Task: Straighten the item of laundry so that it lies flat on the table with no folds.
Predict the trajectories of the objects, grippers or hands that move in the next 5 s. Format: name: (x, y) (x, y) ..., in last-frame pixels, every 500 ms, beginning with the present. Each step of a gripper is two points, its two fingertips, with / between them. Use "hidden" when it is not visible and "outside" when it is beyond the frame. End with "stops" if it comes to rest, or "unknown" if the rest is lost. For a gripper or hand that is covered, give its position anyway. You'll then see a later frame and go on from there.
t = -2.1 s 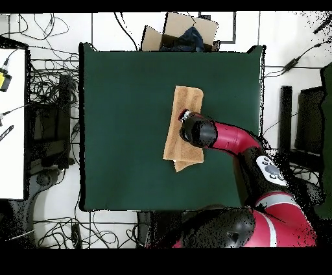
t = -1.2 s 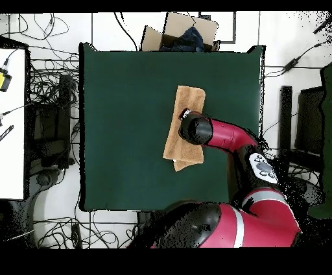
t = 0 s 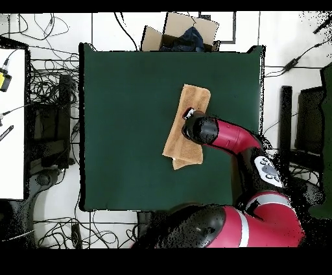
tan towel: (188, 126) (192, 122) (195, 121) (198, 119) (199, 119) (199, 119) (199, 119) (198, 120) (197, 120) stops
gripper: (194, 115)/(194, 115) (199, 110)/(199, 110) (204, 107)/(204, 107) (201, 102)/(209, 108) (200, 102)/(209, 108) (199, 105)/(208, 111) (196, 103)/(204, 108) (187, 110)/(194, 116) (185, 117)/(186, 117) stops

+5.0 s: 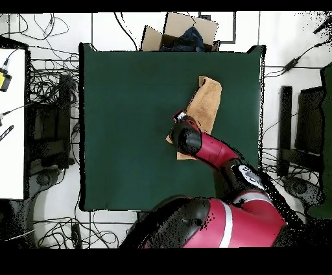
tan towel: (196, 119) (189, 115) (181, 112) (179, 111) (174, 109) (163, 106) (156, 103) stops
gripper: (185, 115)/(185, 115) (173, 110)/(173, 110) (157, 107)/(157, 107) (157, 105)/(157, 105) (150, 100)/(150, 100) (134, 90)/(134, 90) (130, 86)/(131, 88) (143, 81)/(147, 90) (156, 86)/(161, 95) (159, 92)/(164, 102) (179, 100)/(183, 109)

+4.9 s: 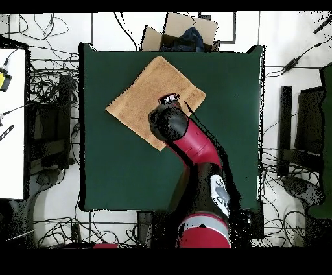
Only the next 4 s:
tan towel: (156, 103) (156, 103) (156, 103) (156, 103) (157, 103) (163, 106) (176, 113) stops
gripper: (173, 98)/(177, 108) (187, 104)/(192, 112) (183, 110)/(187, 118) (175, 111)/(180, 119) (176, 112)/(181, 119) (183, 114)/(189, 122) (203, 125)/(209, 132) (216, 139)/(222, 146) (220, 140)/(227, 147)

